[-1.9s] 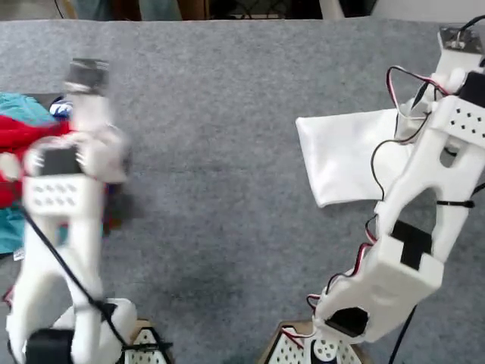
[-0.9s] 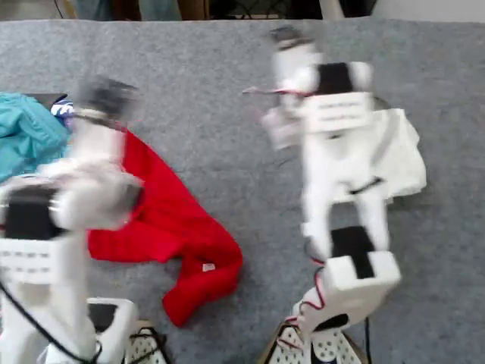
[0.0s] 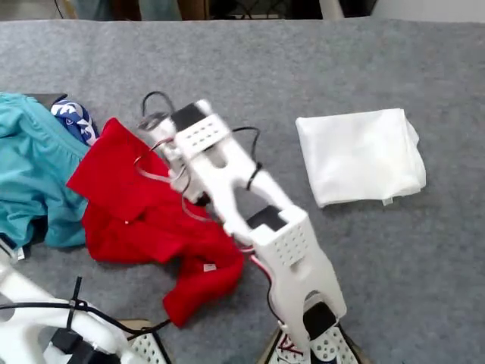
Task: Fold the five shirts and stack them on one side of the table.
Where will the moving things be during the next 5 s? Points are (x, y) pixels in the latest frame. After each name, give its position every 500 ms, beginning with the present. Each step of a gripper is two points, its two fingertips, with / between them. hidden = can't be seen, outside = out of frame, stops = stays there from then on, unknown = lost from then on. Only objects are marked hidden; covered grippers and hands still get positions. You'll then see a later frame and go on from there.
red shirt: (155, 221) (156, 221) (157, 221) (222, 224) (257, 239) (261, 243) stops
left gripper: (6, 256)/(15, 250) (10, 255)/(19, 249) (14, 253)/(23, 247) (25, 252)/(34, 246) (27, 251)/(36, 244) (35, 246)/(44, 239) (44, 241)/(53, 234) stops
right gripper: (197, 205)/(211, 194) (194, 218)/(204, 210) (191, 231)/(196, 227) (259, 208)/(265, 206) (297, 230)/(304, 228) (262, 209)/(273, 203) (210, 179)/(225, 169) (197, 185)/(209, 171) (195, 200)/(200, 182) (194, 206)/(201, 189) (195, 193)/(203, 177)

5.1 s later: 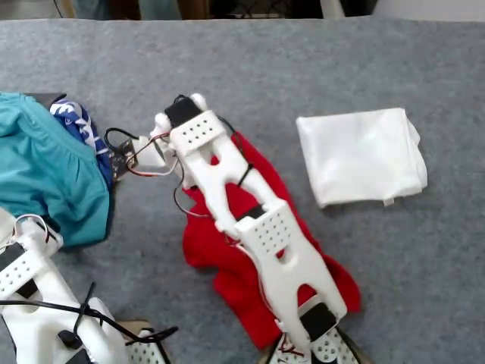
red shirt: (261, 243) (261, 243) (261, 243) (262, 242) (257, 211) (252, 174) (252, 176) (253, 179) (247, 176) (215, 153) (204, 149)
left gripper: (44, 241)/(53, 234) (44, 241)/(53, 234) (44, 241)/(53, 234) (44, 241)/(53, 234) (81, 222)/(98, 214) (127, 199)/(155, 190) (141, 191)/(161, 186) (155, 184)/(168, 182) (157, 166)/(163, 167) (108, 110)/(114, 110) (79, 72)/(96, 64)
right gripper: (196, 190)/(203, 174) (196, 197)/(202, 182) (194, 198)/(198, 191) (200, 179)/(203, 174) (254, 106)/(259, 102) (320, 20)/(326, 18) (339, 47)/(345, 46) (358, 74)/(364, 75) (372, 95)/(378, 97) (367, 93)/(373, 95) (365, 93)/(371, 94)

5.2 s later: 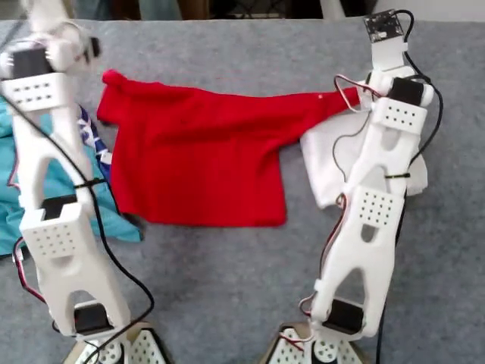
red shirt: (205, 152) (205, 152) (205, 152) (205, 152) (205, 152) (205, 152) (205, 152) (204, 151) (203, 151) (203, 150) (192, 136)
left gripper: (73, 61)/(97, 49) (154, 100)/(174, 97) (239, 196)/(247, 199) (253, 208)/(263, 202) (266, 220)/(280, 206) (274, 222)/(287, 204) (275, 221)/(288, 203) (273, 218)/(283, 205) (270, 213)/(276, 209) (270, 202)/(274, 201) (209, 131)/(215, 131)

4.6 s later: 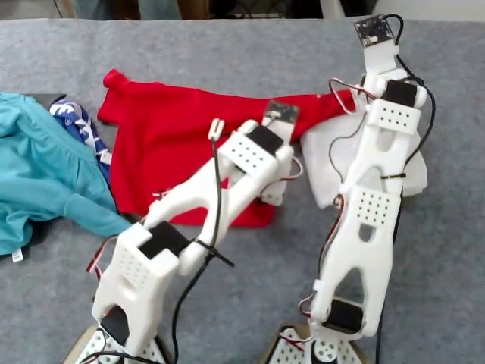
red shirt: (203, 150) (189, 132) (203, 93) (246, 157) (268, 202) (247, 179) (225, 156) (212, 152) (211, 177) (210, 192) (209, 193)
left gripper: (270, 200)/(274, 199) (194, 114)/(200, 115) (35, 64)/(43, 63) (2, 152)/(5, 149) (10, 206)/(11, 204) (36, 161)/(39, 159) (62, 115)/(67, 114) (83, 114)/(89, 113) (96, 179)/(102, 179) (107, 229)/(113, 229) (111, 251)/(117, 252)
right gripper: (358, 97)/(365, 99) (365, 83)/(371, 85) (393, 14)/(402, 14) (448, 78)/(452, 80) (459, 119)/(460, 122) (394, 74)/(397, 75) (329, 30)/(333, 28) (288, 37)/(294, 33) (285, 121)/(290, 117) (288, 185)/(293, 181) (297, 213)/(302, 209)

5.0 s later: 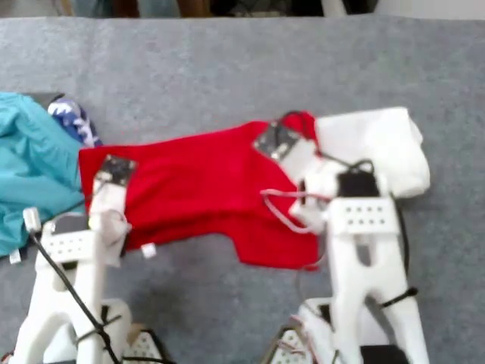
left gripper: (111, 251)/(117, 252) (109, 253)/(116, 255) (105, 258)/(122, 262) (97, 257)/(112, 259) (89, 257)/(101, 256) (82, 256)/(91, 253) stops
right gripper: (297, 213)/(302, 209) (300, 221)/(305, 216) (305, 239)/(315, 226) (288, 241)/(300, 227) (272, 243)/(284, 228) (256, 245)/(268, 230) (257, 249)/(269, 233) (258, 253)/(270, 237) (258, 255)/(269, 239) stops

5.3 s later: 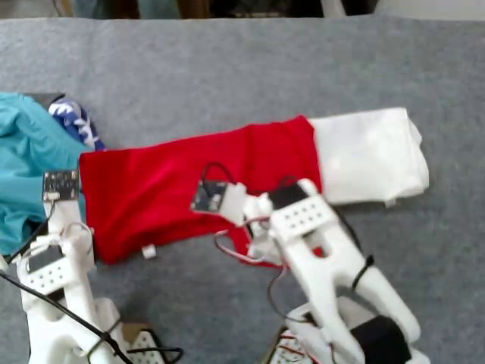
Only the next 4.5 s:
teal shirt: (47, 171) (47, 171) (47, 171) (47, 171) (47, 171) (47, 171) (47, 171) (47, 171) (42, 176) (23, 193)
blue and white patterned shirt: (84, 142) (84, 142) (84, 142) (84, 142) (84, 142) (84, 142) (84, 142) (84, 142) (76, 146) (45, 159)
left gripper: (82, 256)/(91, 253) (82, 256)/(91, 253) (82, 256)/(91, 253) (82, 256)/(91, 253) (82, 256)/(91, 253) (82, 256)/(91, 253) (58, 233)/(67, 230) (66, 165)/(77, 164) (85, 129)/(99, 125) (32, 149)/(44, 144)
right gripper: (260, 257)/(271, 242) (252, 255)/(261, 243) (244, 253)/(252, 243) (245, 255)/(249, 249) (247, 257)/(252, 251) (247, 260)/(255, 250) (271, 230)/(282, 218) (265, 175)/(277, 166) (263, 149)/(276, 143) (264, 150)/(276, 145)

